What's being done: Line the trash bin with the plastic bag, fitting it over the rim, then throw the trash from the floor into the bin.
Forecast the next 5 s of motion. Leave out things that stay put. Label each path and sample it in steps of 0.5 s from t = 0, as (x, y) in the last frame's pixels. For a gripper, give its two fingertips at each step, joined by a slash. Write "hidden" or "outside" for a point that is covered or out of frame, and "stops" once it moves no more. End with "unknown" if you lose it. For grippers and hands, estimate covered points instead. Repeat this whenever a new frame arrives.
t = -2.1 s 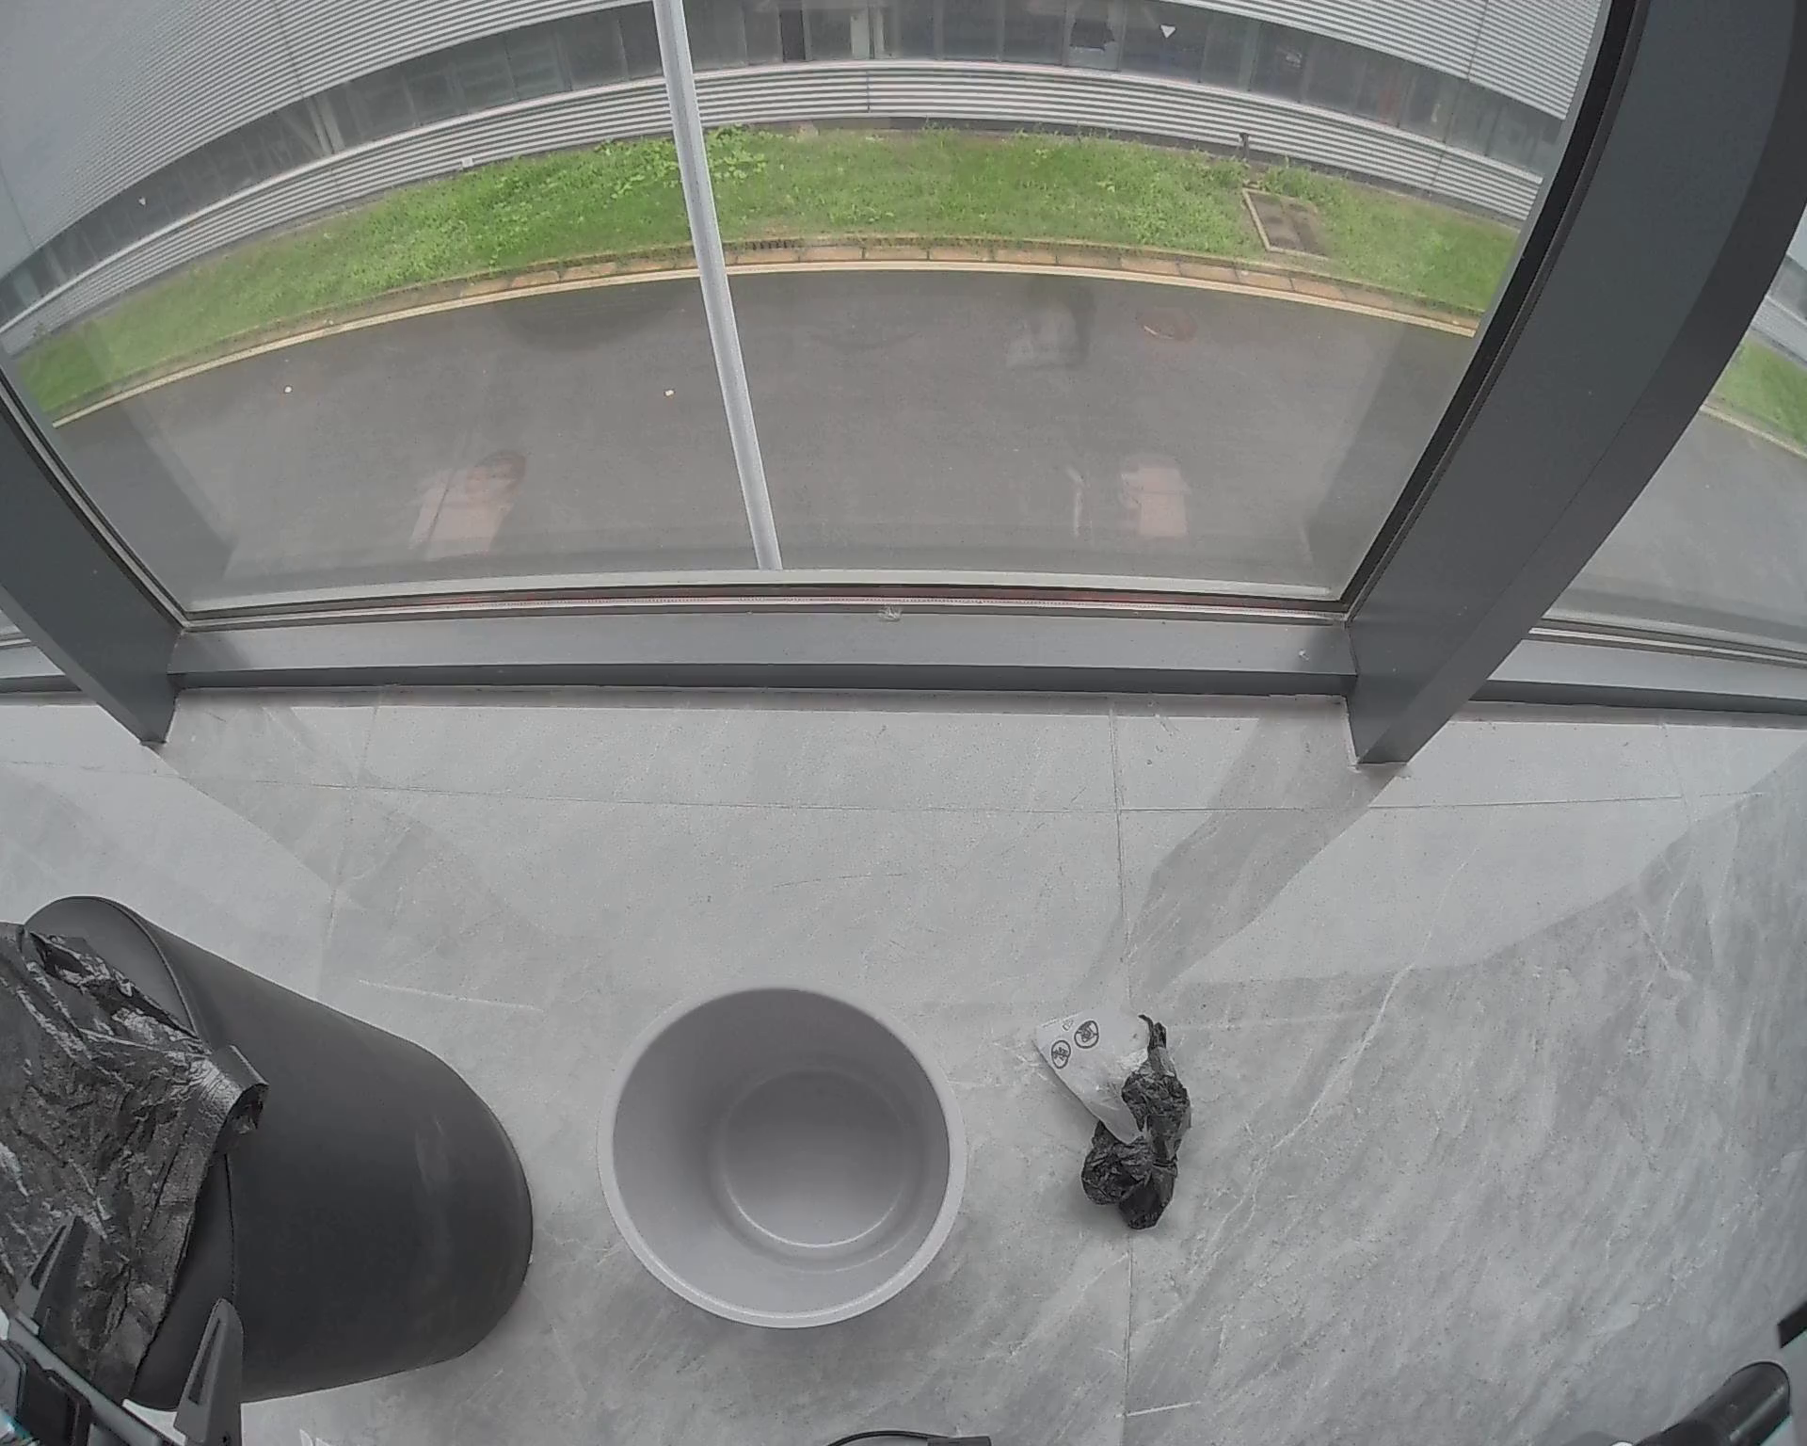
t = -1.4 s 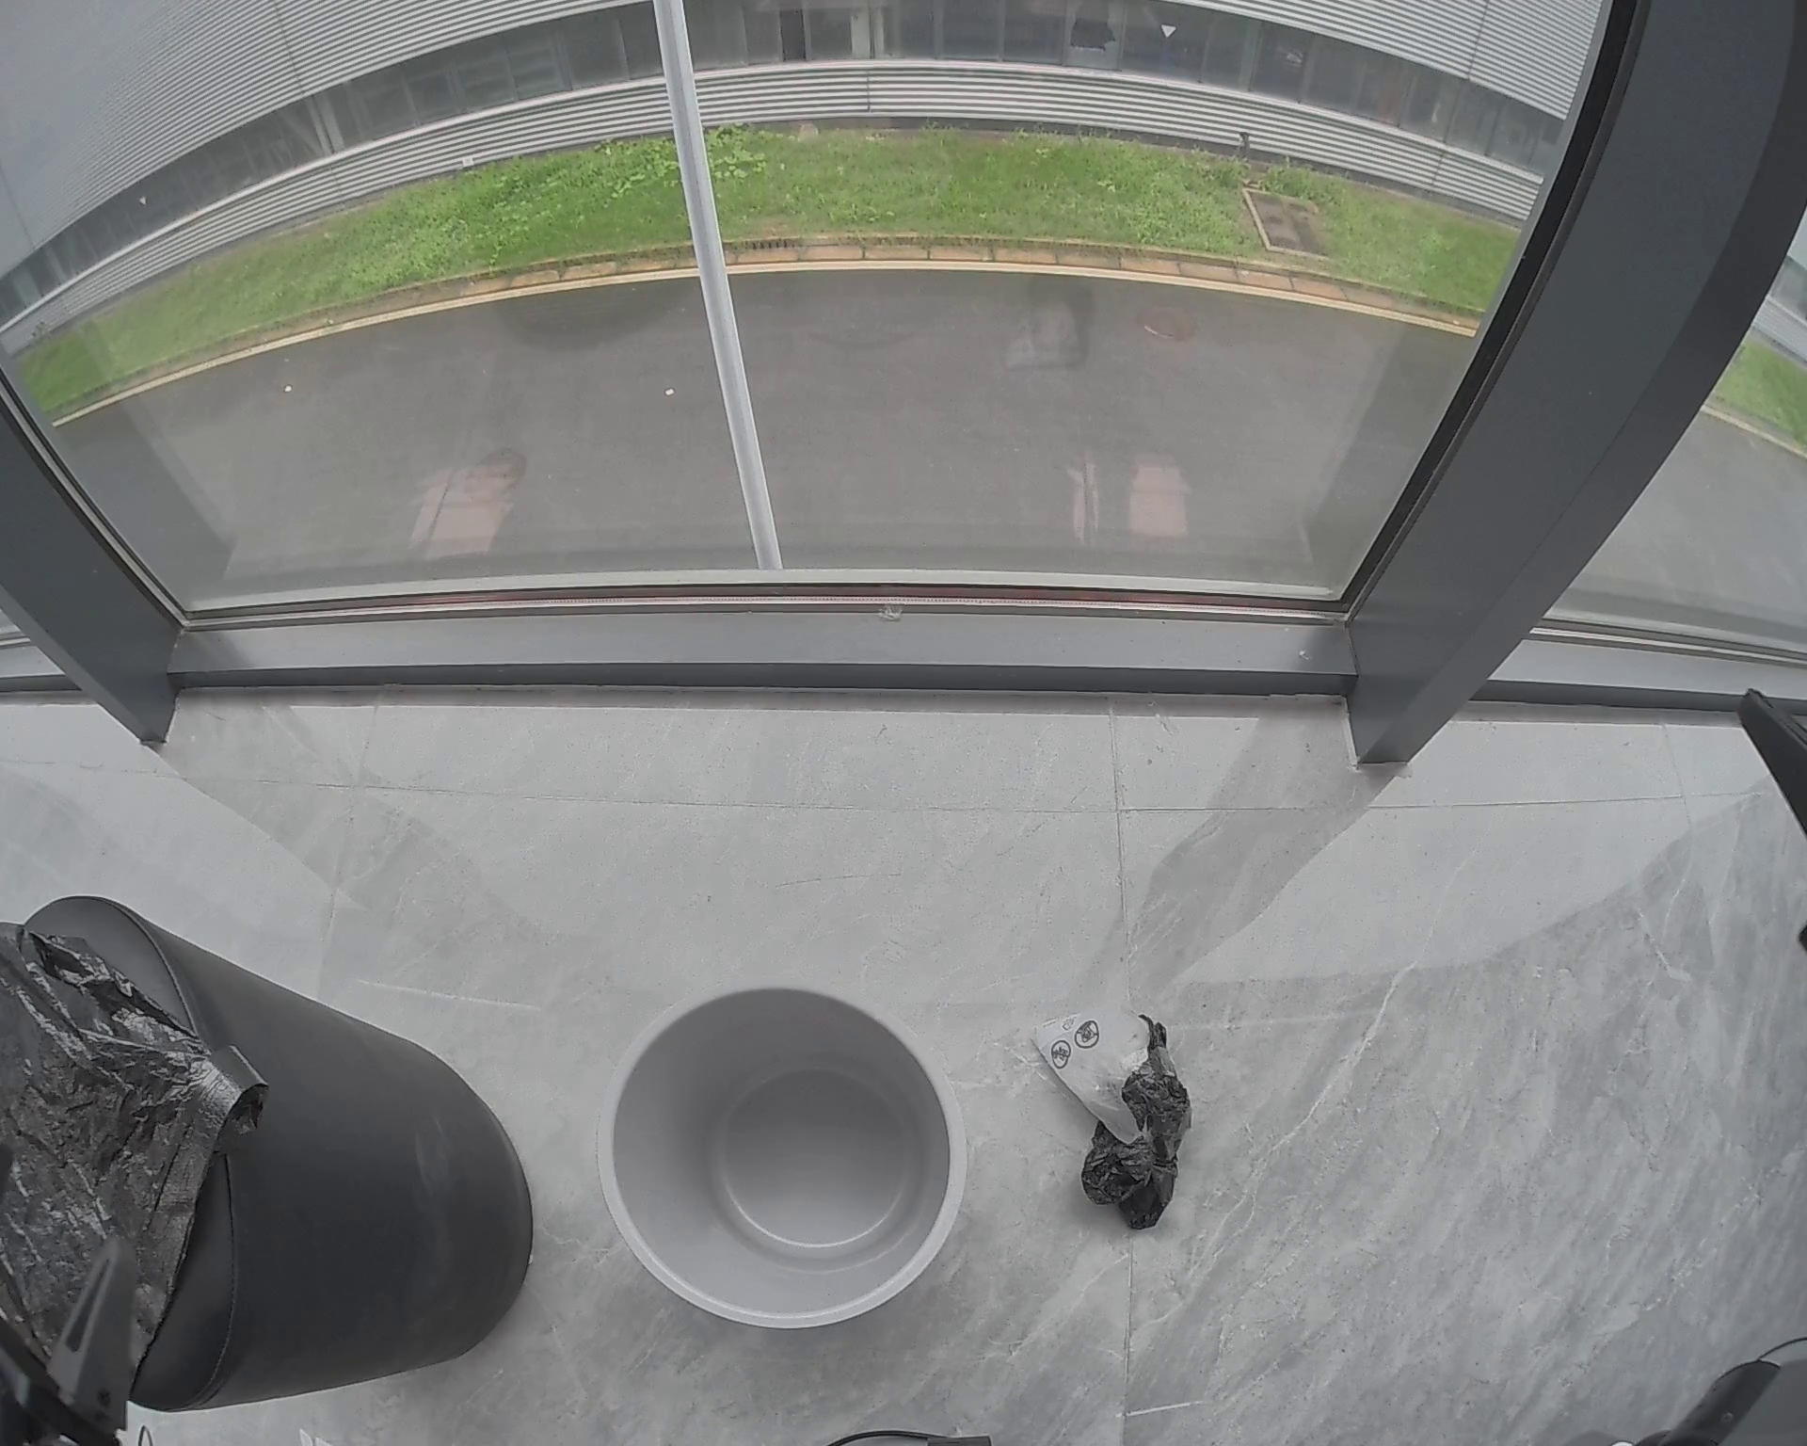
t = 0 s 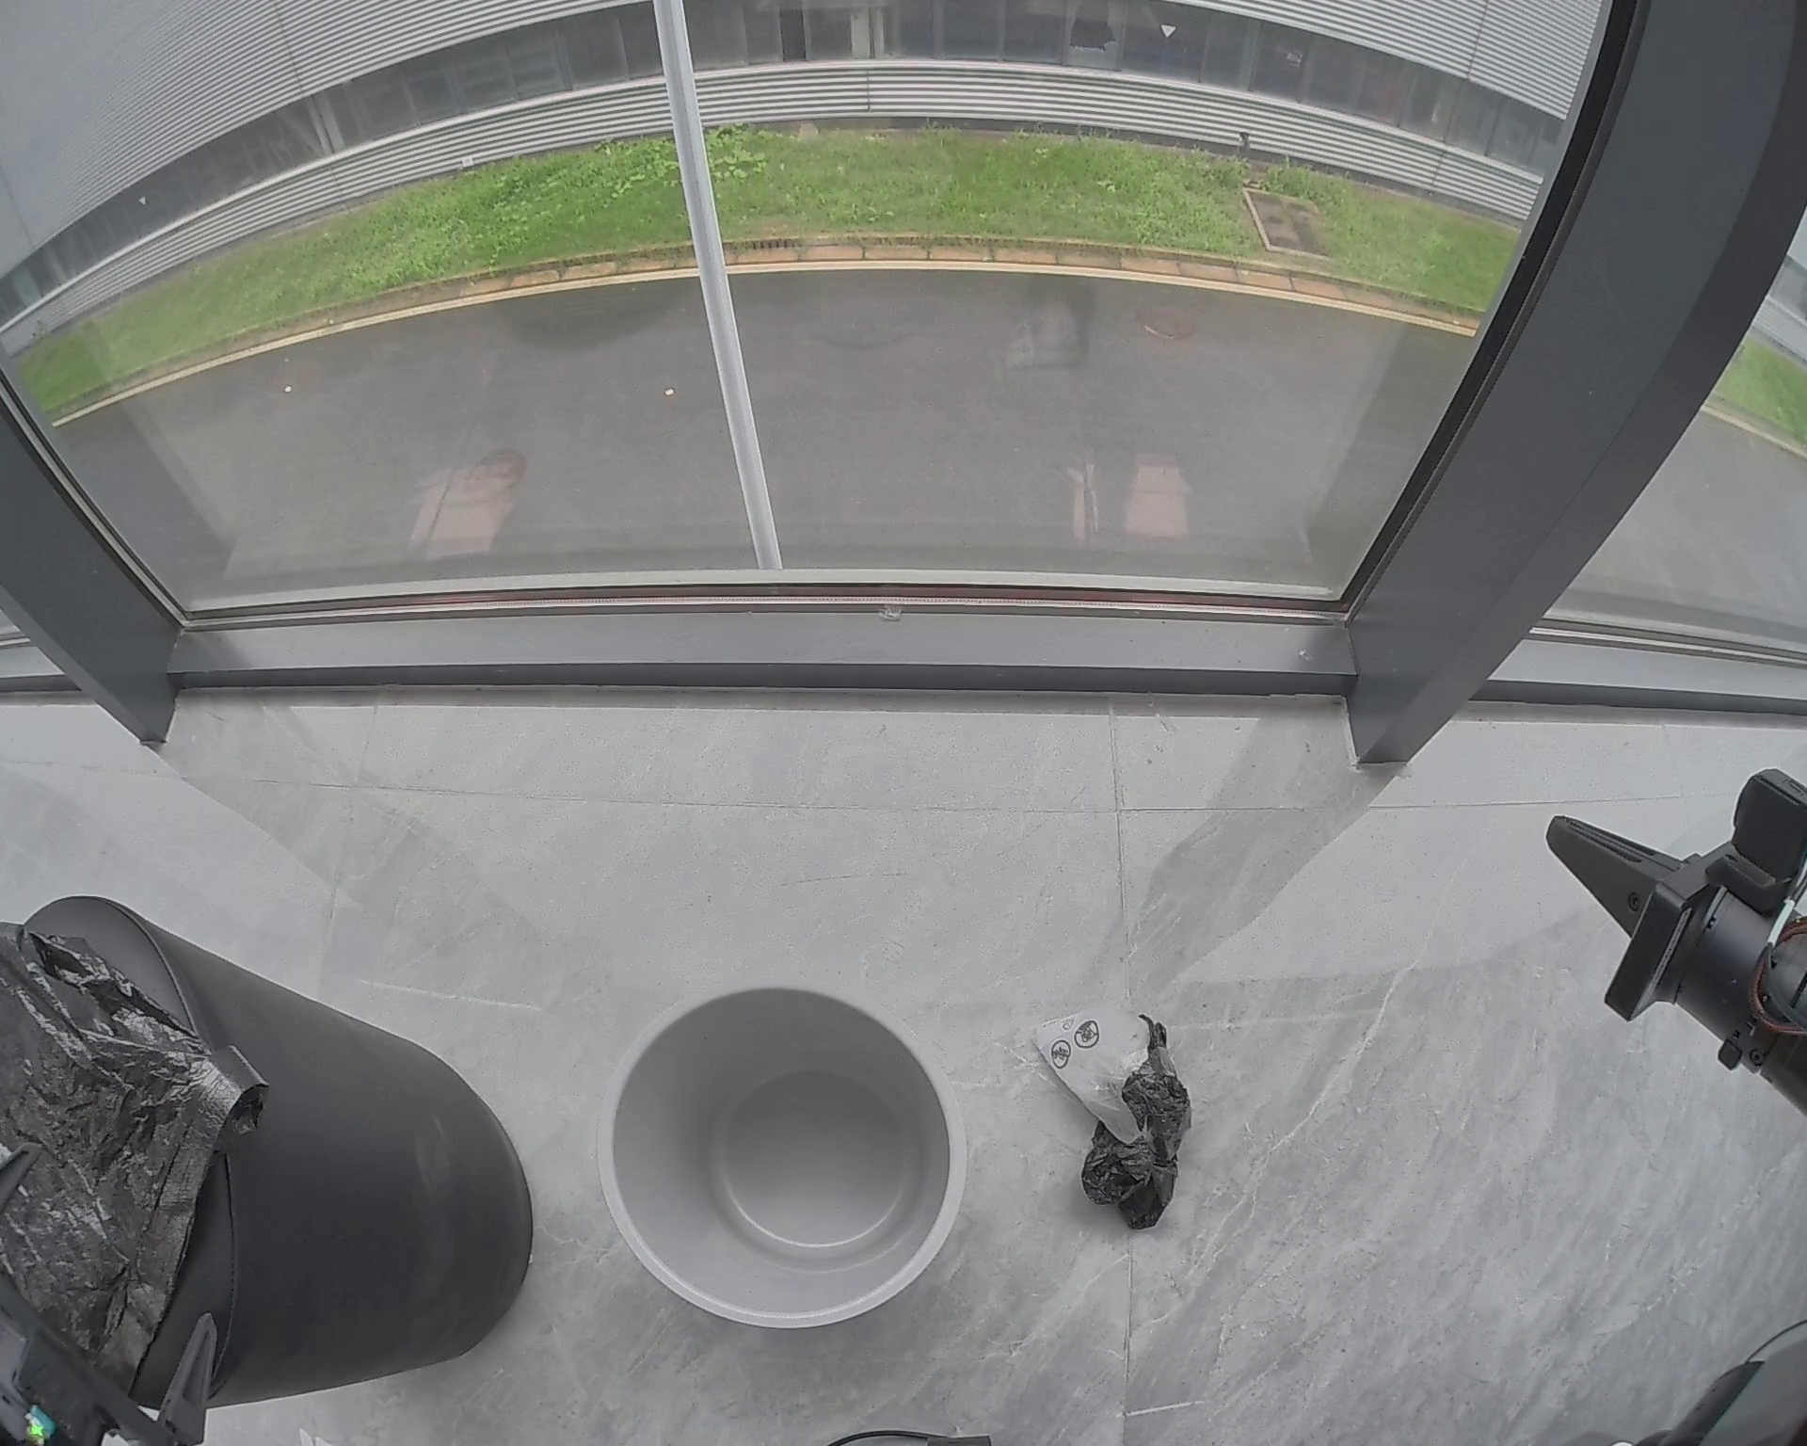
black plastic bag: (90, 1144) (90, 1144) (90, 1144) (90, 1144) (90, 1144) (90, 1144) (90, 1144) (90, 1144) (95, 1145) (116, 1125) (180, 1066)
robot's left gripper: (48, 1156)/(209, 1318) (64, 1130)/(224, 1281) (52, 1044)/(201, 1182) (66, 1014)/(212, 1129) (92, 1007)/(234, 1119) (120, 1031)/(259, 1142) (127, 1035)/(264, 1145) (141, 1038)/(247, 1121) (194, 1082)/(200, 1087) (229, 1024)/(235, 1025) (223, 848)/(225, 843)
robot's right gripper: (1558, 828)/(1562, 827) (1541, 846)/(1546, 845) (1538, 849)/(1543, 848) (1545, 844)/(1550, 843) (1545, 845)/(1550, 844) (1544, 847)/(1549, 846) (1542, 849)/(1546, 848) (1541, 852)/(1545, 851) (1543, 848)/(1548, 847) (1542, 855)/(1546, 854) (1510, 908)/(1514, 906)

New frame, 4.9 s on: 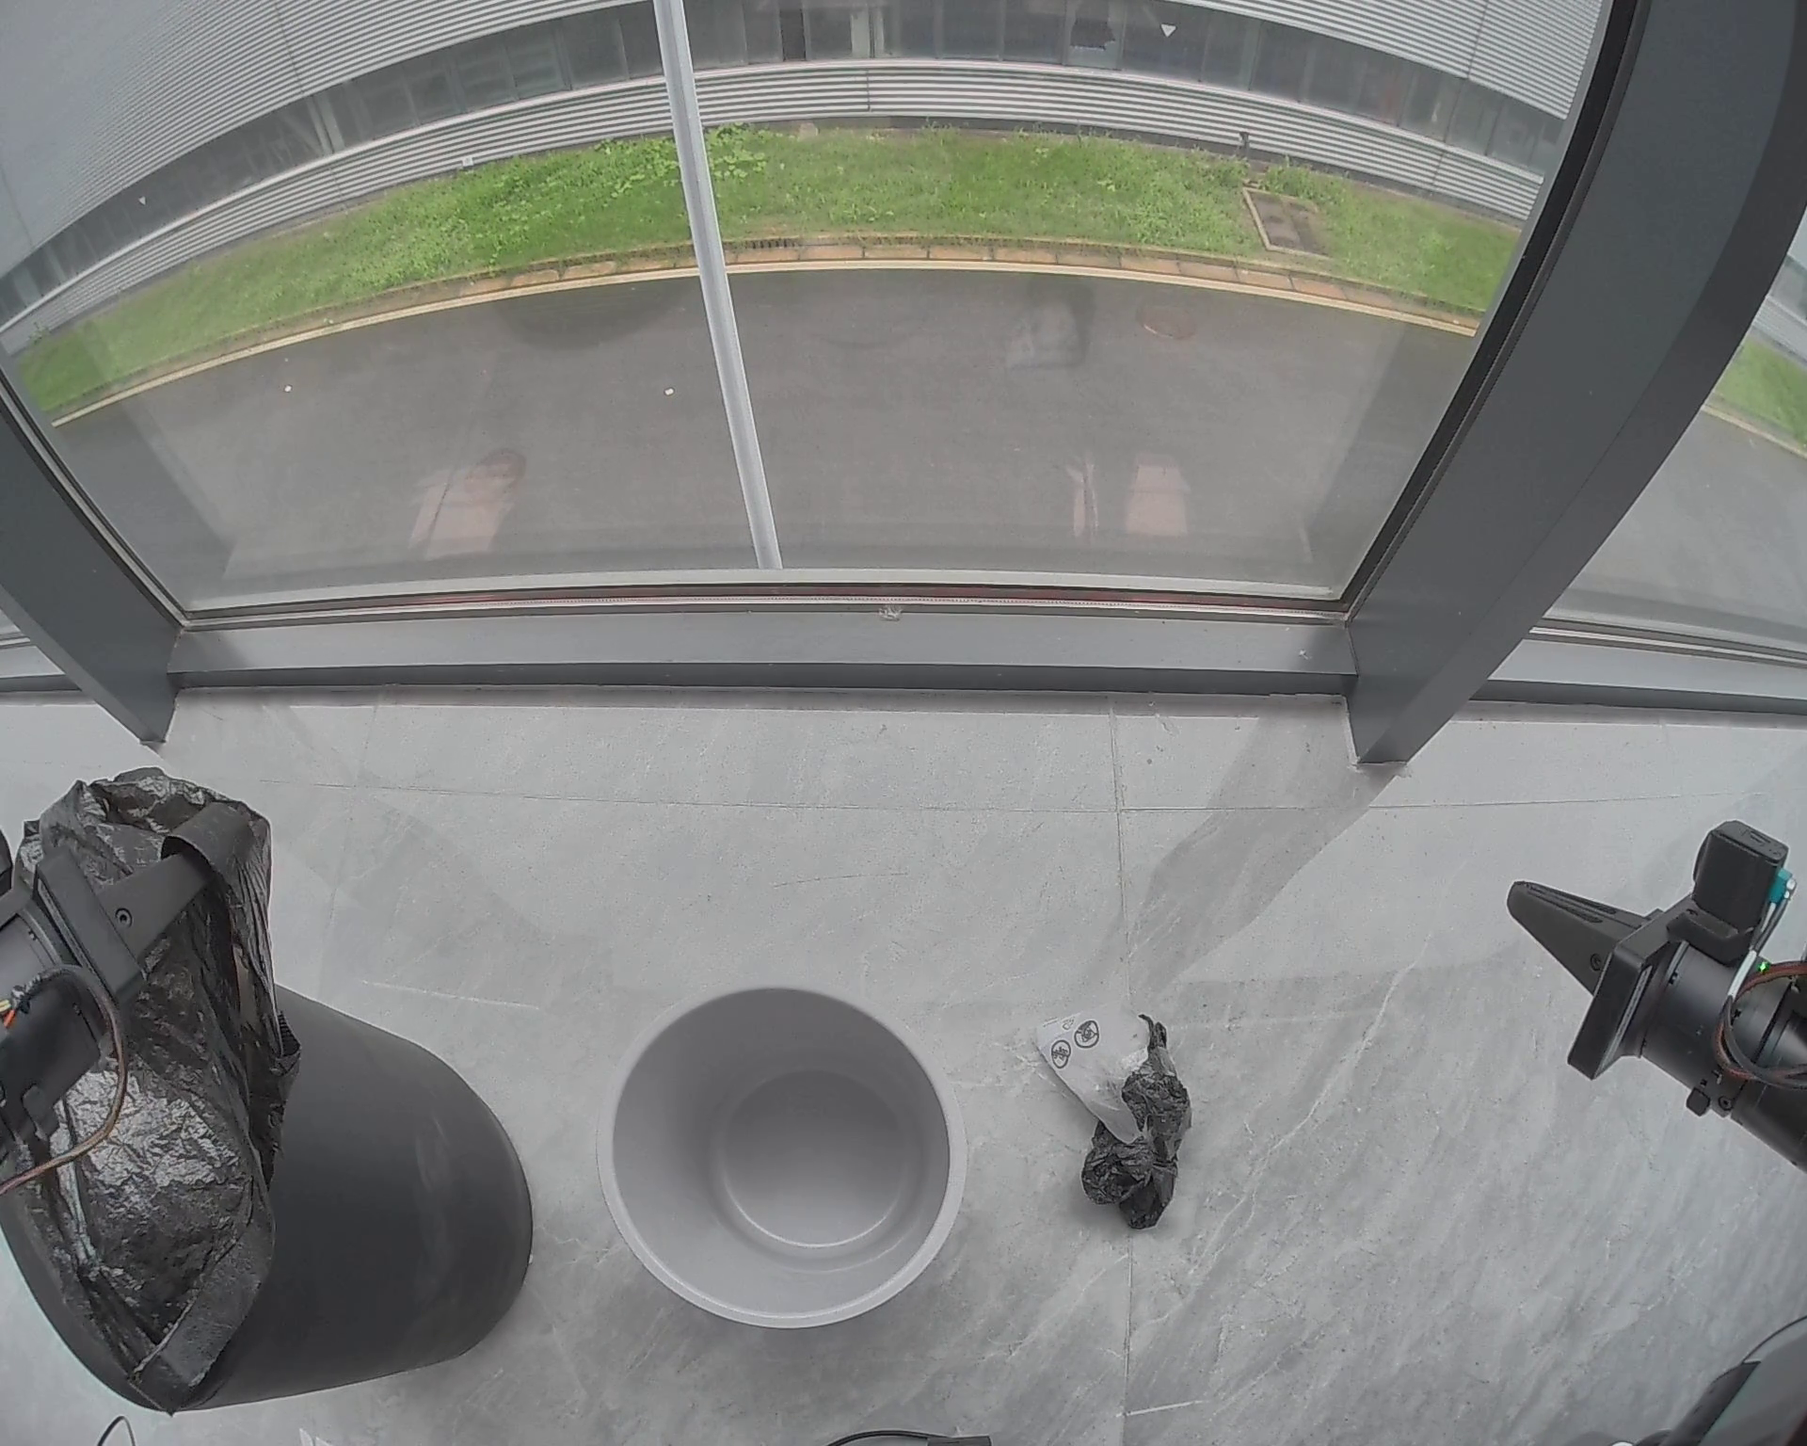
black plastic bag: (161, 1073) (254, 1039) (460, 757) (587, 676) (649, 650) (663, 656) (658, 648) (654, 639) (681, 683) (753, 931) (785, 1054)
robot's left gripper: (220, 861)/(222, 856) (250, 780)/(249, 772) (354, 522)/(355, 510) (538, 421)/(542, 409) (566, 402)/(569, 390) (557, 395)/(561, 382) (553, 390)/(556, 377) (554, 387)/(557, 373) (555, 411)/(557, 397) (536, 677)/(540, 668) (492, 782)/(495, 774)
robot's right gripper: (1518, 894)/(1523, 892) (1473, 860)/(1477, 859) (1209, 719)/(1216, 718) (944, 936)/(1116, 877) (836, 946)/(1009, 886) (809, 934)/(978, 882) (775, 910)/(941, 856) (770, 928)/(923, 878) (872, 948)/(879, 945) (893, 1172)/(899, 1169) (922, 1265)/(928, 1263)

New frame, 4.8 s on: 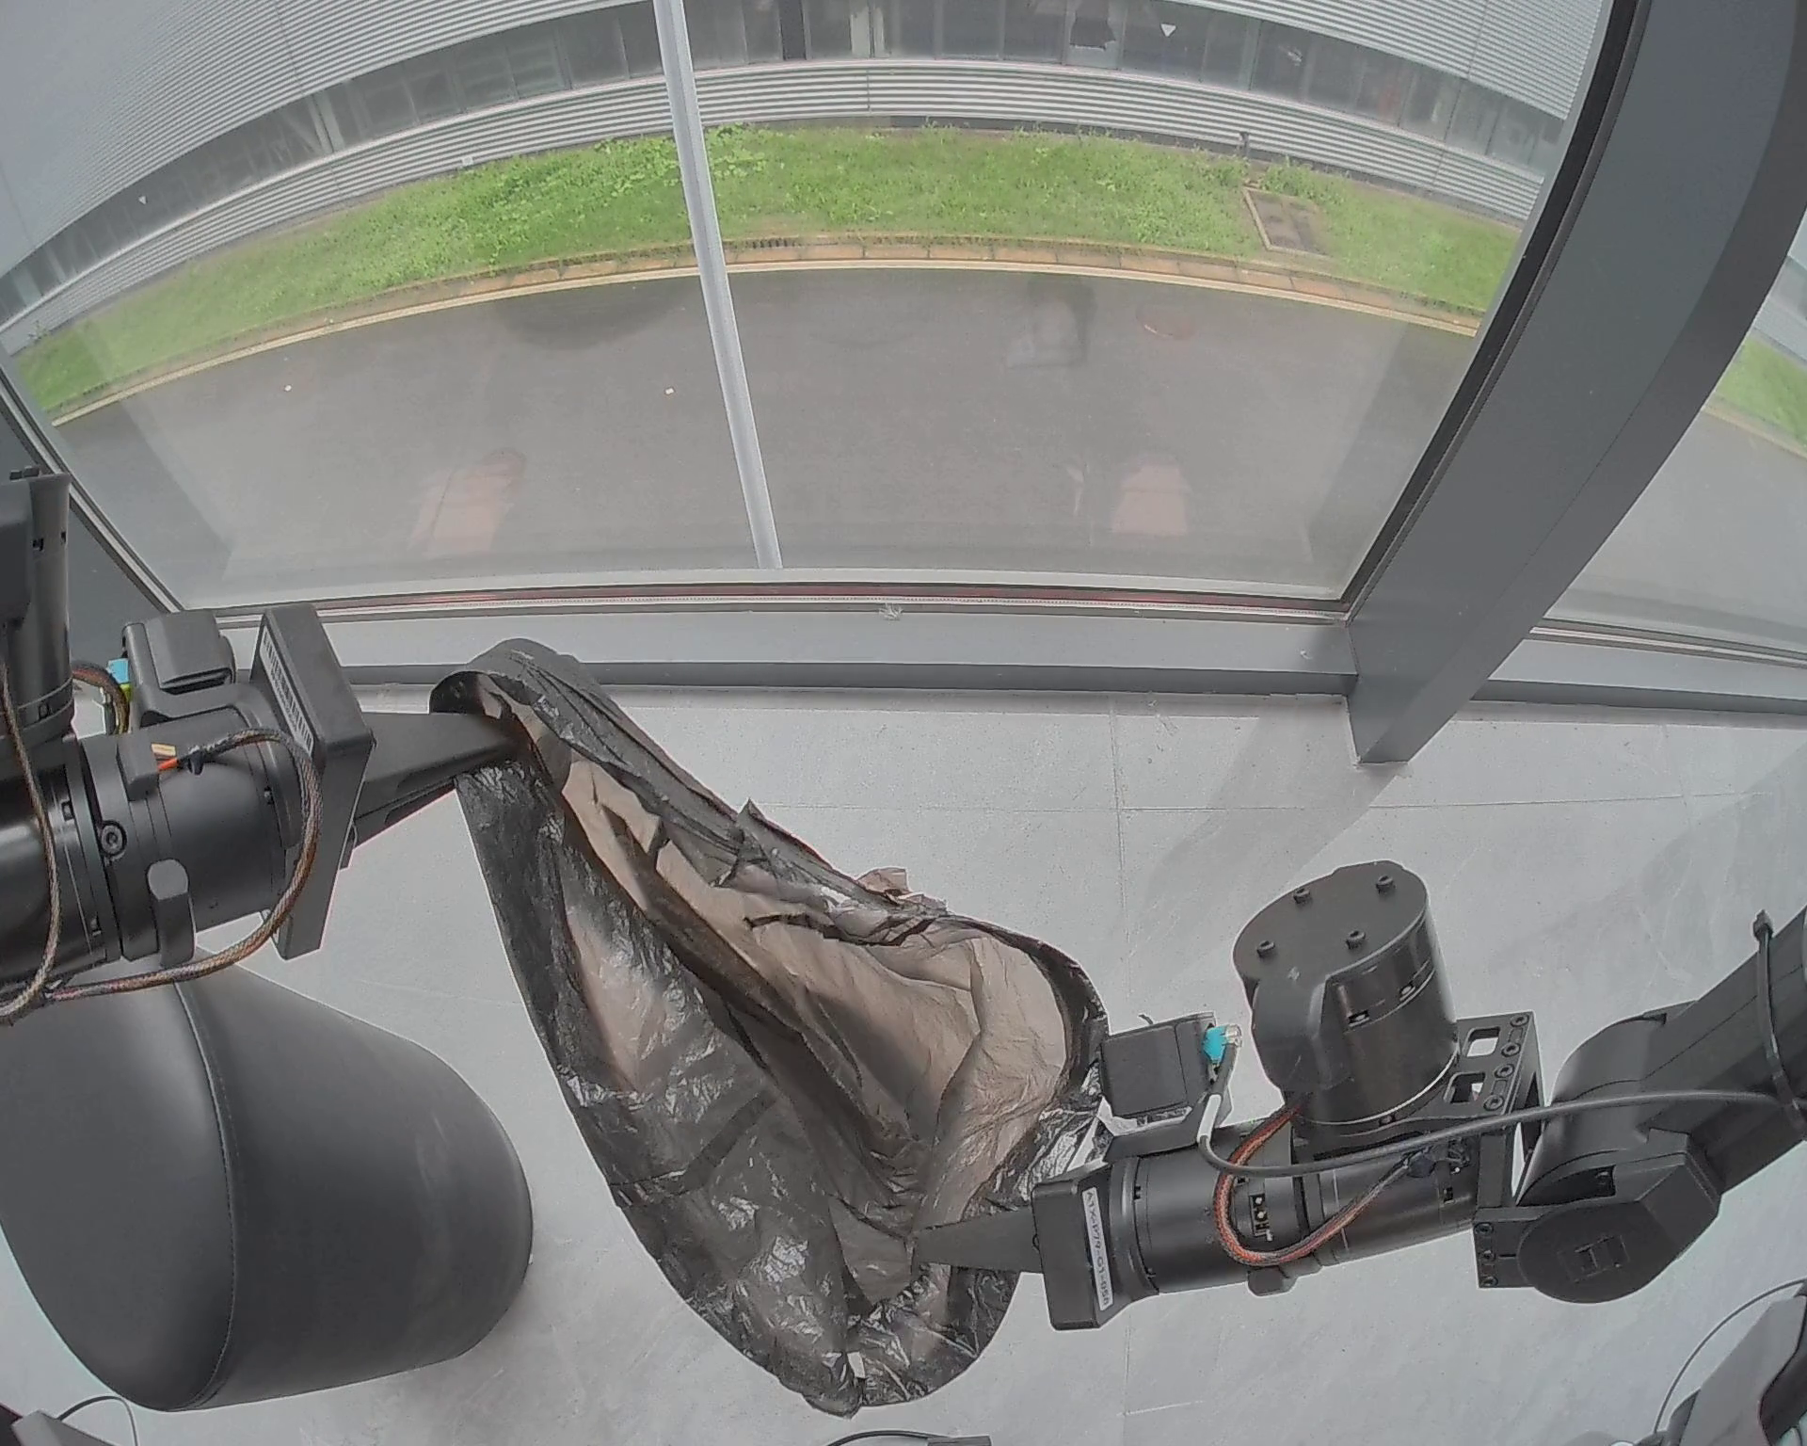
black plastic bag: (782, 1036) (790, 1081) (785, 1117) (749, 1138) (706, 1142) (674, 1144) (686, 1136) (745, 1107) (766, 1101) (786, 1098) (808, 1110)
robot's left gripper: (508, 753)/(513, 745) (494, 842)/(497, 834) (509, 931)/(513, 924) (504, 936)/(508, 929) (446, 947)/(450, 940) (433, 932)/(436, 925) (476, 942)/(480, 935) (564, 957)/(569, 952) (606, 988)/(611, 983) (630, 1025)/(635, 1021) (638, 1097)/(643, 1094)
robot's right gripper: (922, 1243)/(928, 1241) (924, 1294)/(930, 1292) (930, 1319)/(936, 1317) (874, 1398)/(879, 1395) outside outside (757, 1384)/(762, 1380) (804, 1279)/(809, 1276) (813, 1238)/(818, 1236) (879, 1203)/(883, 1201) (929, 1251)/(934, 1248)

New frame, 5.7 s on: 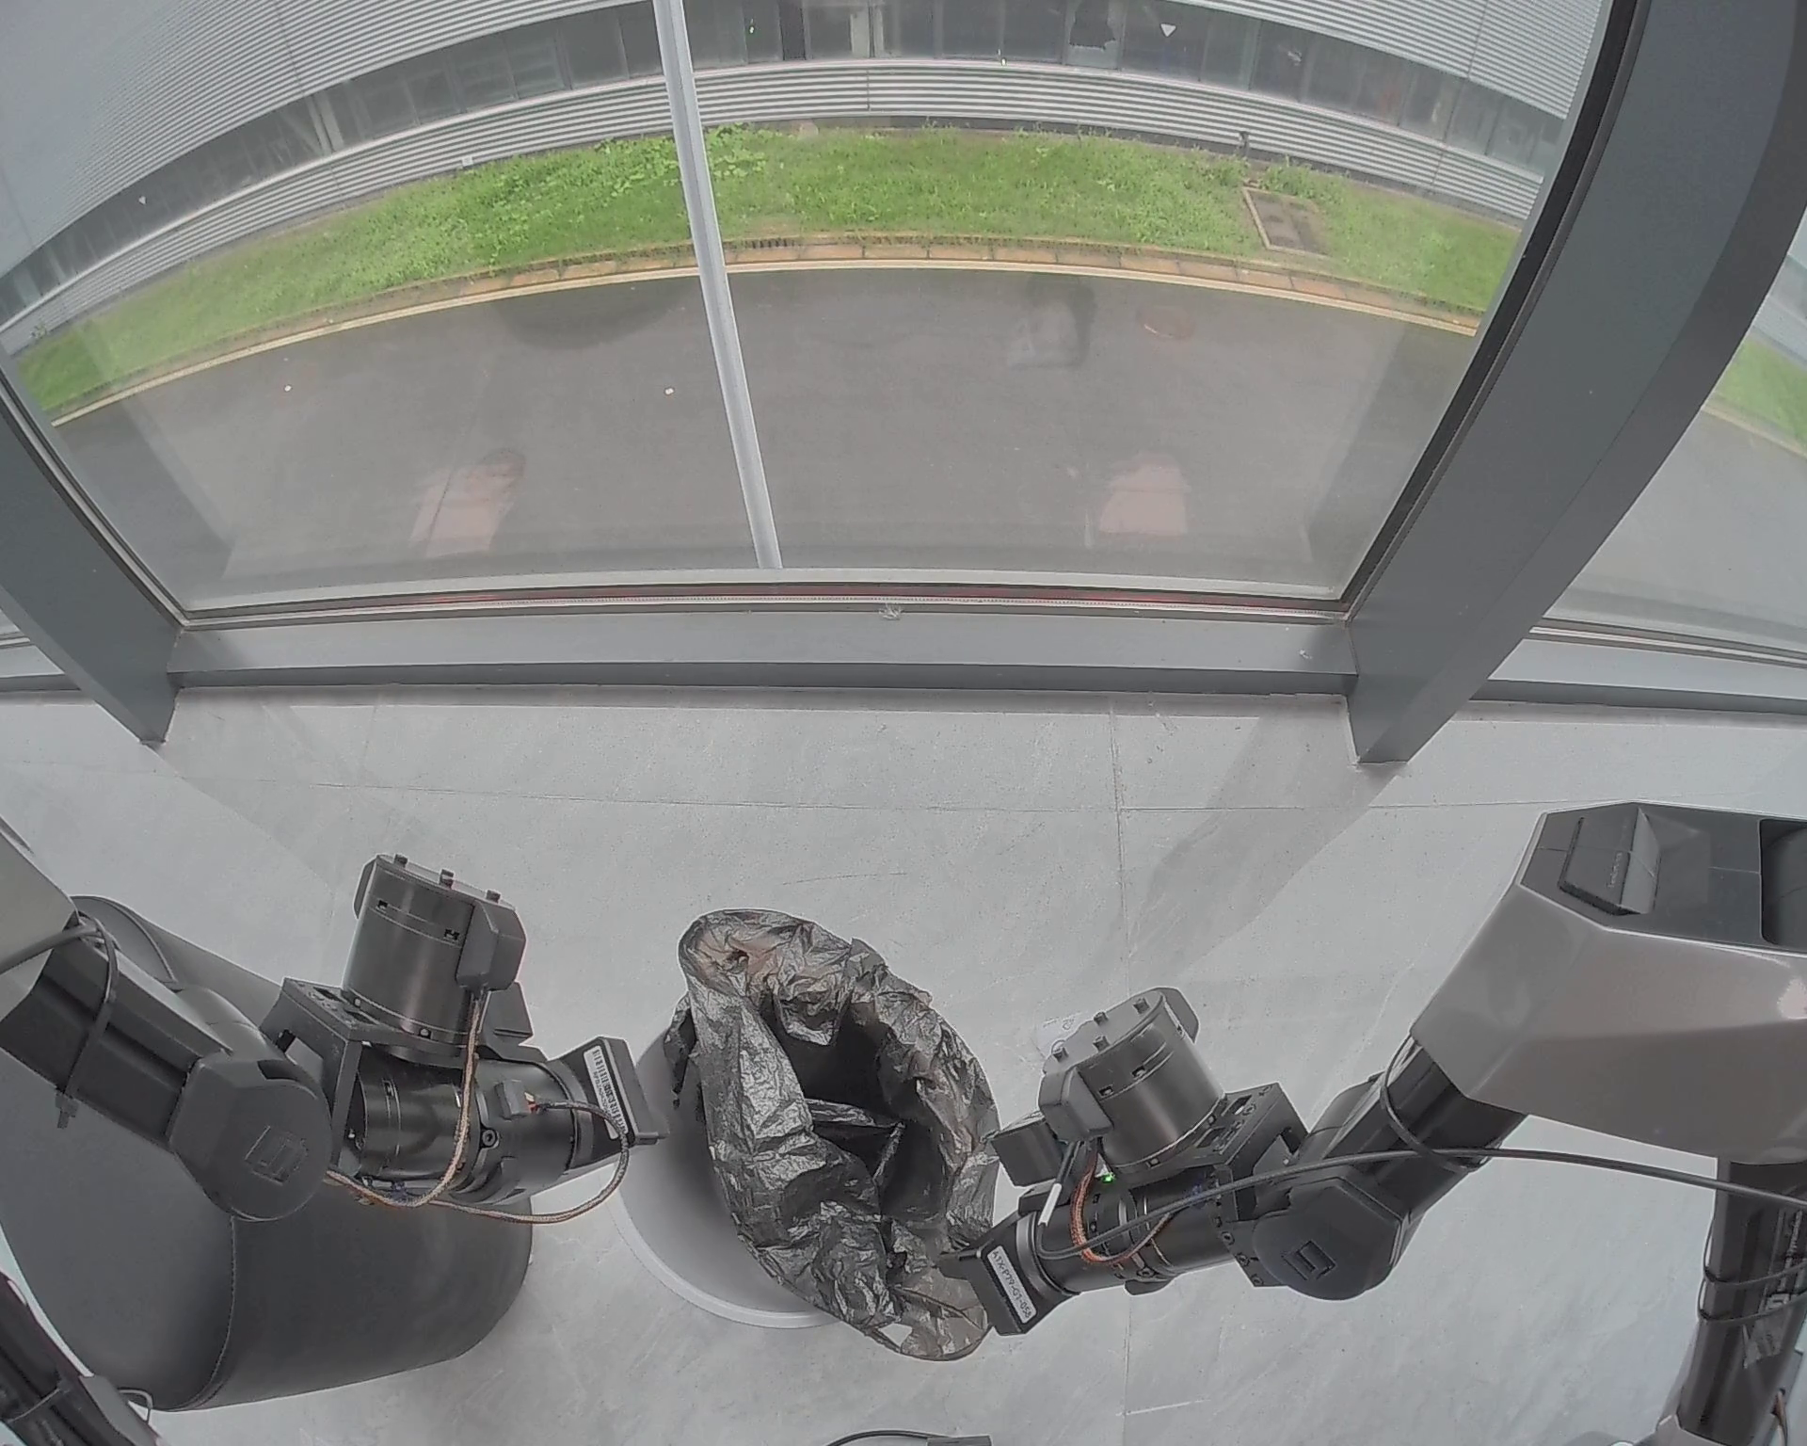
robot's left gripper: (661, 1134)/(667, 1131) (702, 1137)/(712, 1134) (680, 1104)/(812, 1059) (684, 1067)/(806, 1025) (718, 1060)/(759, 1045) (733, 1063)/(738, 1061) (651, 1145)/(657, 1143) (635, 1142)/(641, 1140) (654, 1116)/(663, 1113) (579, 1081)/(722, 1087) (592, 1022)/(735, 1062)
robot's right gripper: (944, 1262)/(948, 1259) (948, 1276)/(953, 1272) (944, 1268)/(948, 1265) (945, 1271)/(949, 1268) (944, 1270)/(949, 1267) (941, 1266)/(945, 1263) (967, 1293)/(971, 1290) (966, 1289)/(970, 1285) (959, 1272)/(963, 1269) stops

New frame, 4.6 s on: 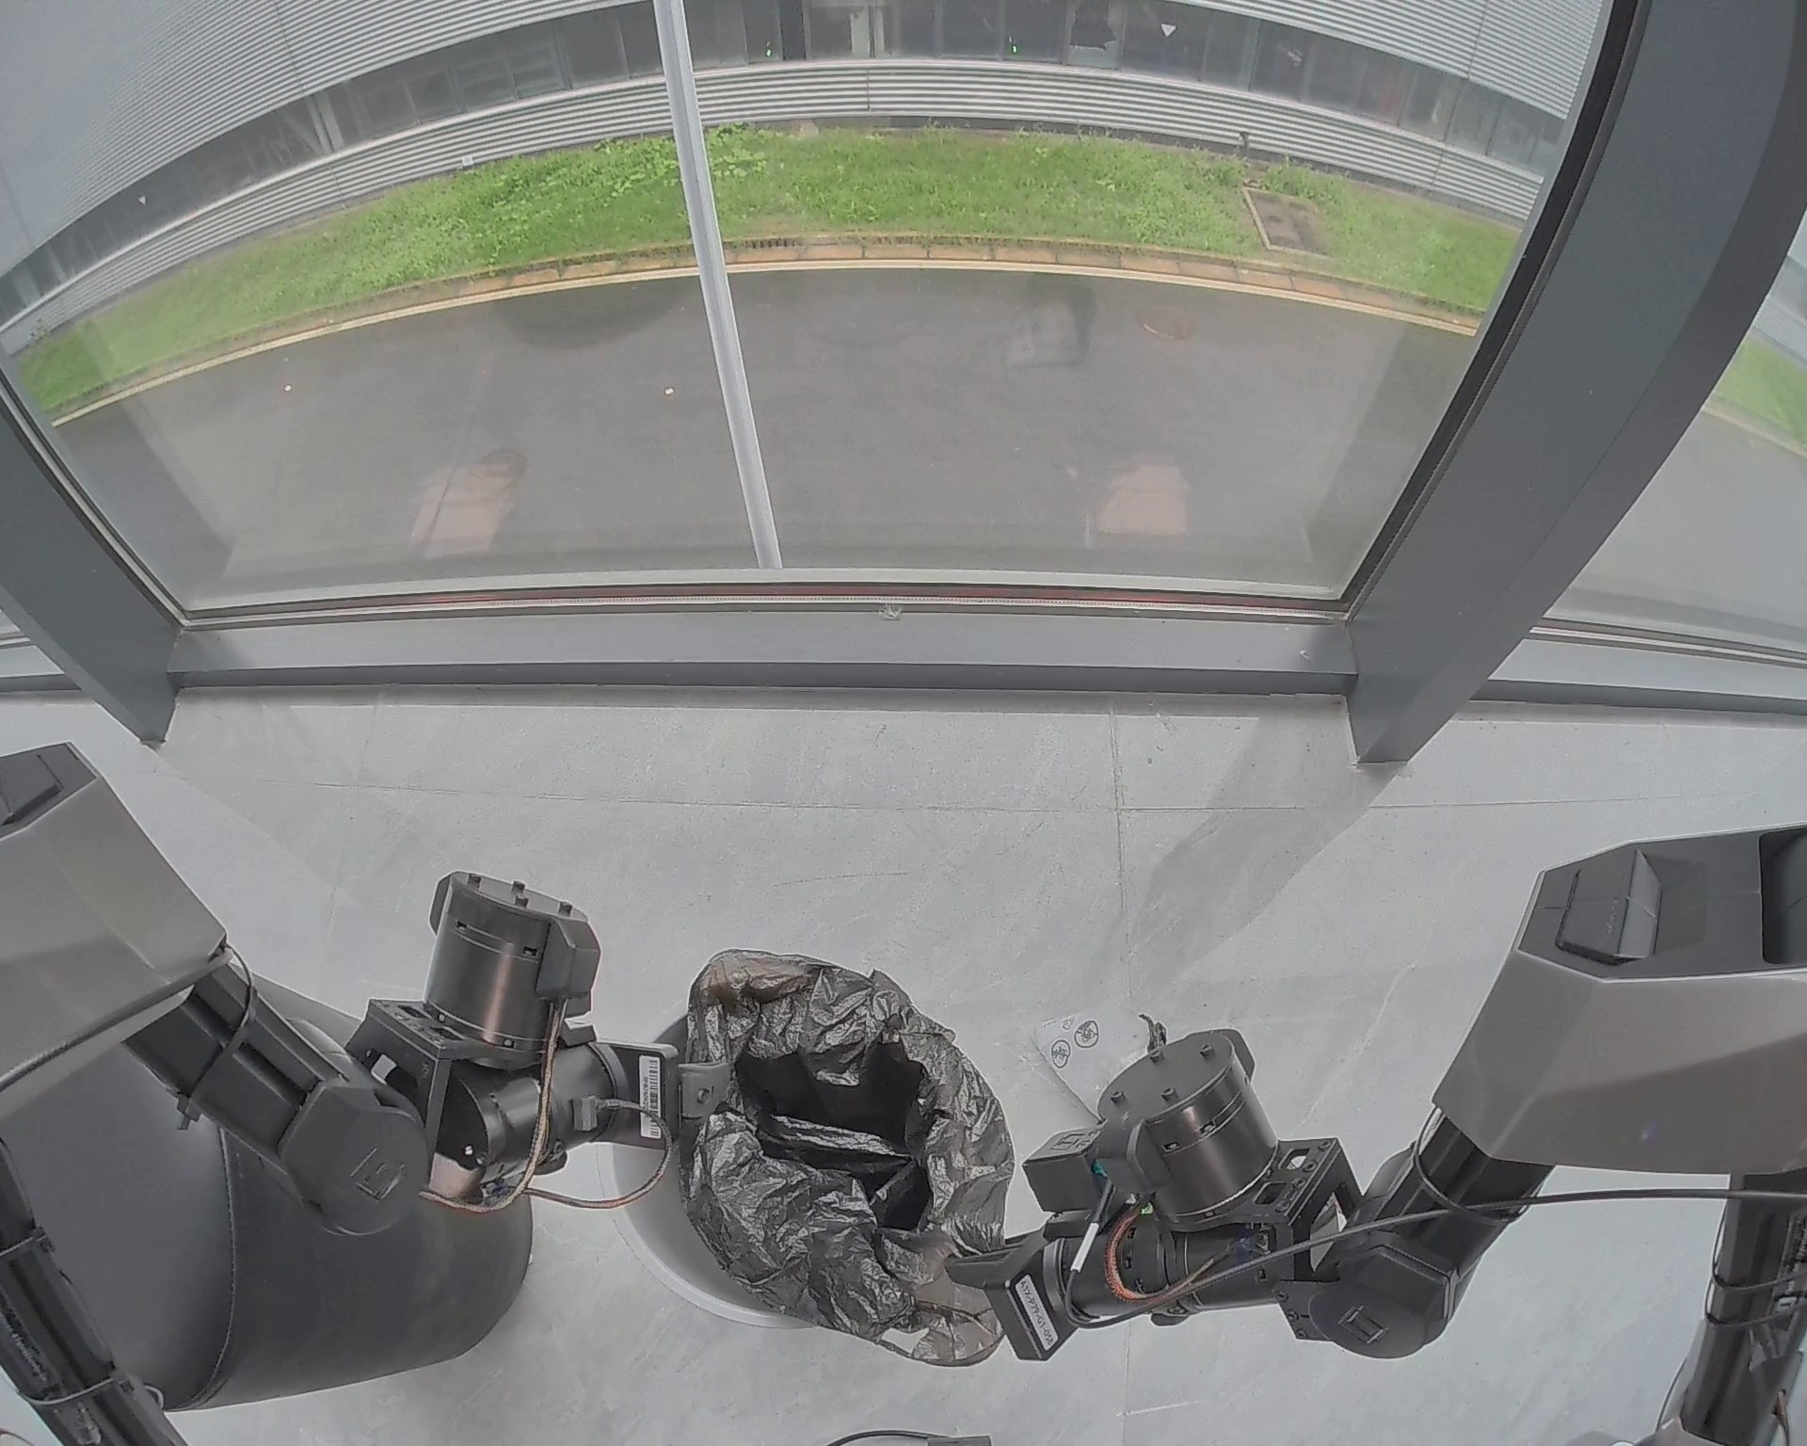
black plastic bag: (847, 1155) (844, 1152) (836, 1144) (827, 1141) (828, 1143) (832, 1145) (834, 1146) (834, 1135) (830, 1107) (835, 1090) (840, 1073)
gray round trash bin: (785, 1155) (785, 1155) (785, 1155) (785, 1155) (780, 1155) (779, 1155) (779, 1155) (789, 1139) (813, 1099) (822, 1075) (830, 1052)
robot's left gripper: (577, 1058)/(723, 1076) (591, 1028)/(732, 1071) (549, 1029)/(684, 1084) (522, 993)/(655, 1054) (503, 987)/(636, 1049) (516, 959)/(657, 1007) (582, 974)/(720, 1005) (606, 968)/(738, 994) (678, 992)/(697, 995) (683, 985)/(698, 987) (693, 995)/(708, 997)

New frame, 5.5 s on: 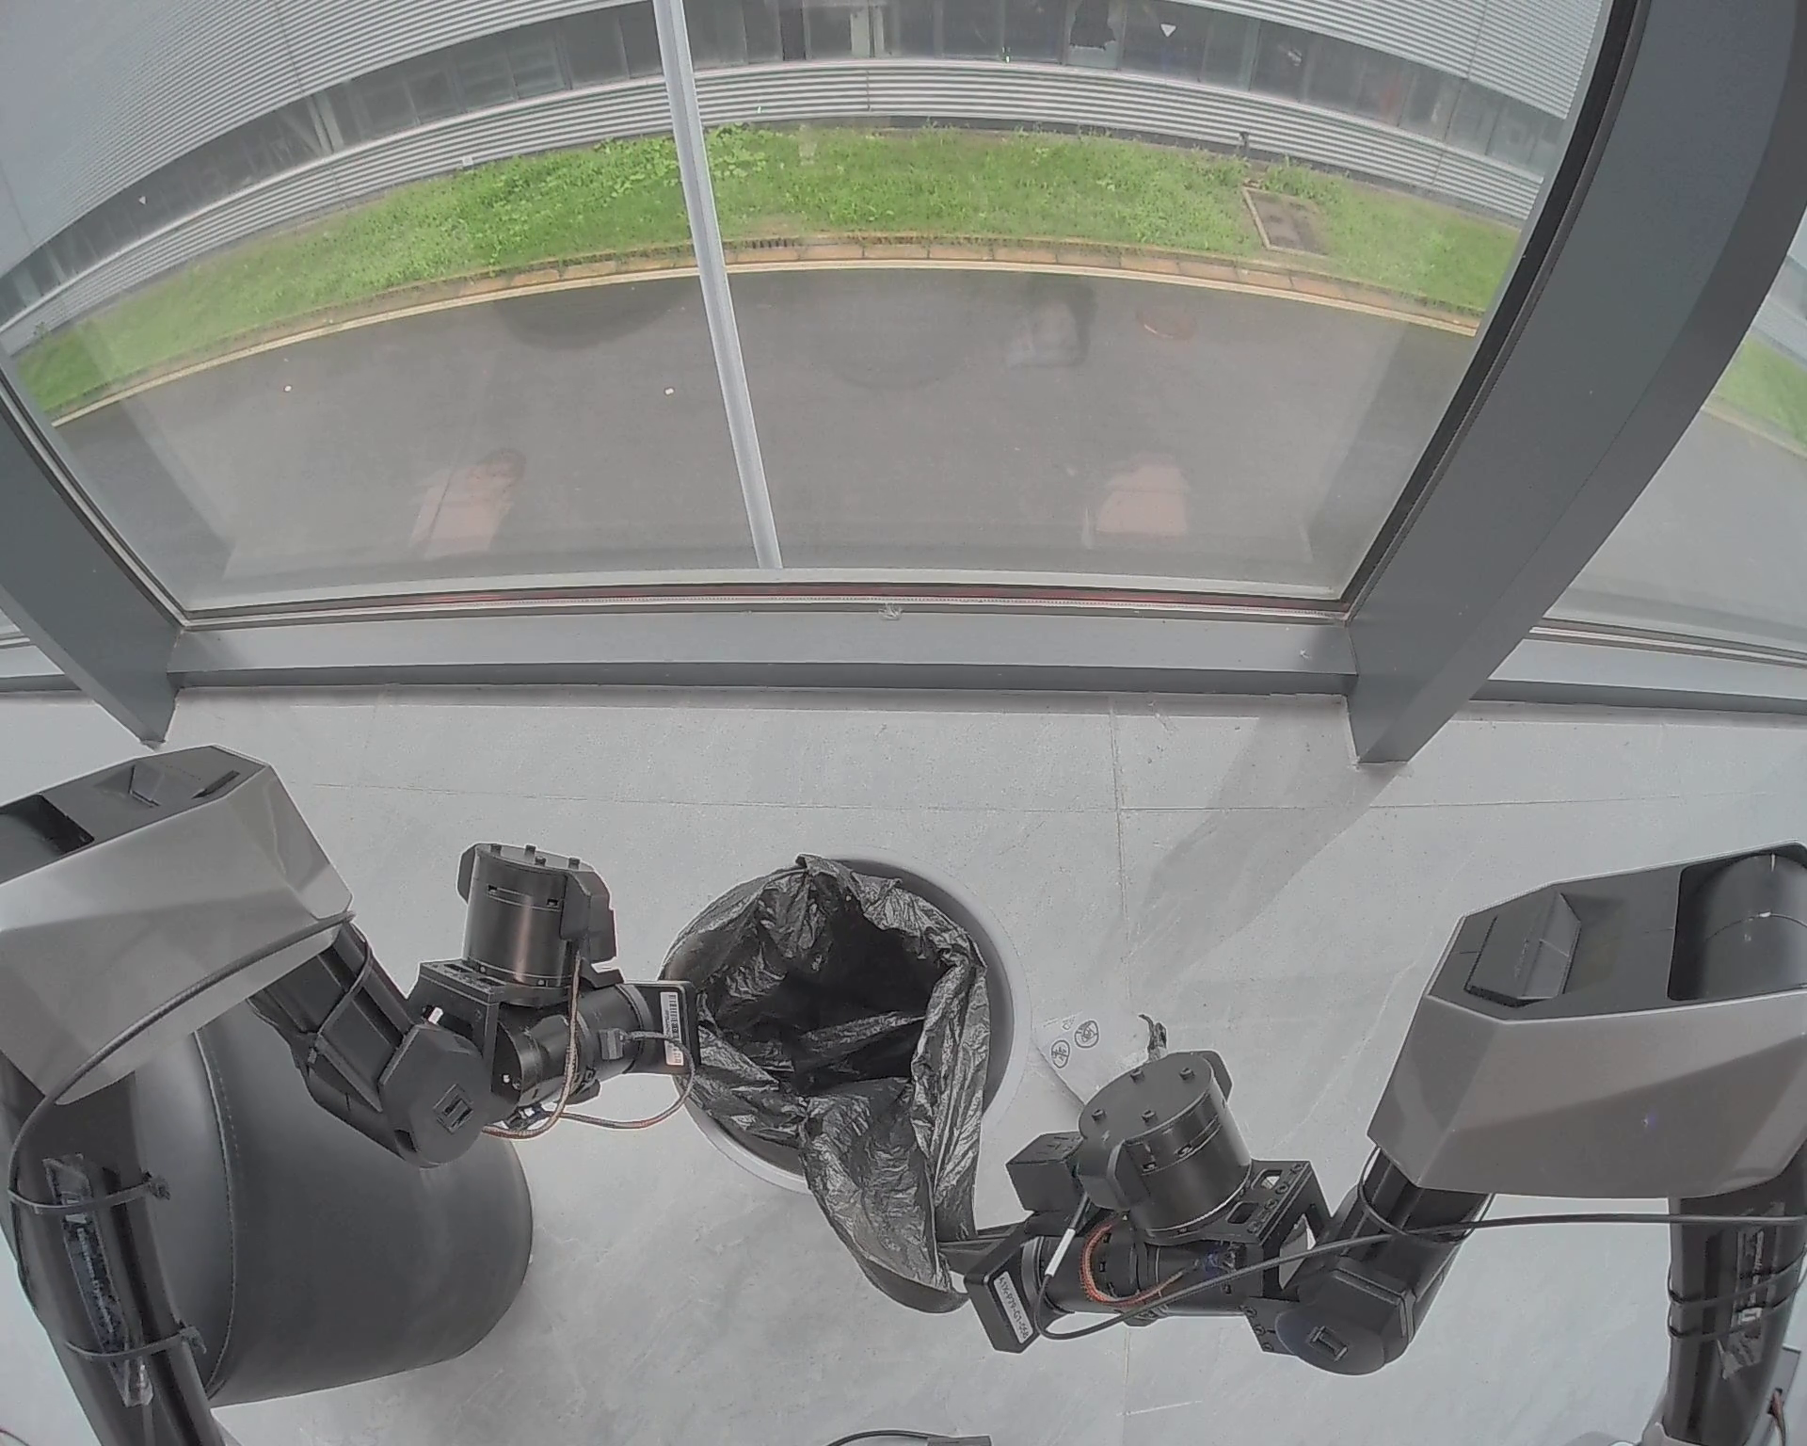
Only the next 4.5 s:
robot's left gripper: (670, 1009)/(684, 1009) (658, 1011)/(672, 1012) (659, 1000)/(673, 1002) (659, 1008)/(675, 1010) (605, 999)/(739, 1014) (641, 985)/(781, 991) (651, 999)/(789, 1007) (678, 1010)/(818, 1016) (690, 1009)/(833, 1017) (708, 1019)/(851, 1027)

